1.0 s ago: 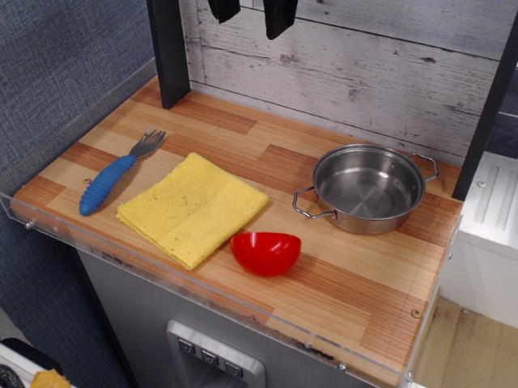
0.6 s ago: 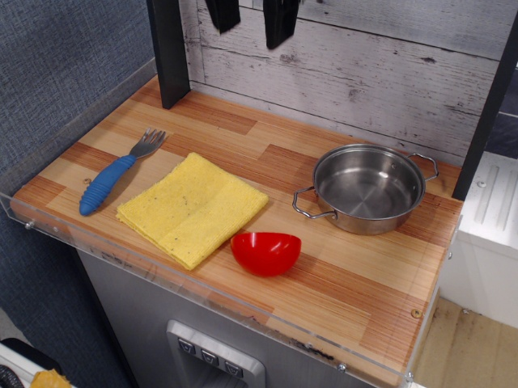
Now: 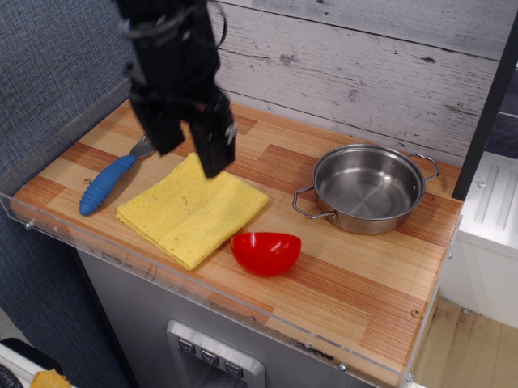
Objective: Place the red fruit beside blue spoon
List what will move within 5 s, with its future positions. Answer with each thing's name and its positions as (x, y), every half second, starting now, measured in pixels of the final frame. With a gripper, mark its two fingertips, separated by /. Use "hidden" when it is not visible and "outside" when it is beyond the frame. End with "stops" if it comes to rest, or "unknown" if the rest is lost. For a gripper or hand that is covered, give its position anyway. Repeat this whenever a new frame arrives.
red toy fruit half: (265, 253) (265, 253) (265, 253) (265, 252) (277, 248) (285, 244) (285, 244) (286, 246) (279, 244) (238, 189) (176, 102)
black robot gripper: (168, 151)/(215, 174) (204, 202)/(250, 239) (228, 229)/(271, 271) (220, 252)/(261, 295) (233, 275)/(254, 300) (244, 287)/(255, 296) (246, 271)/(274, 291) (256, 252)/(301, 278) (261, 252)/(297, 272) (223, 200)/(257, 216) (161, 113)/(195, 127)

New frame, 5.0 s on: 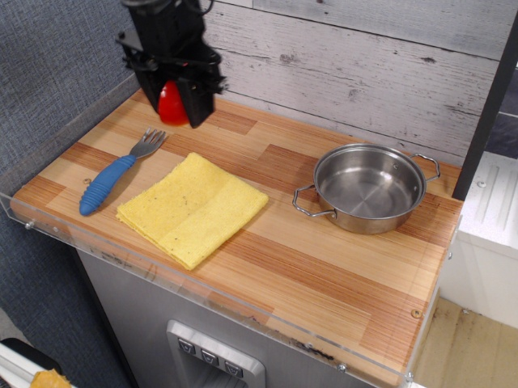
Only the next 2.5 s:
red toy fruit half: (176, 102) (165, 128) (172, 130) (184, 126) (191, 124) (191, 124)
blue-handled fork: (120, 171) (124, 166) (124, 162) (123, 158) stops
black robot gripper: (161, 113)/(195, 127) (151, 138)/(181, 148) (153, 143)/(186, 152) (159, 144)/(196, 152) (149, 122)/(191, 130) (122, 77)/(168, 86)

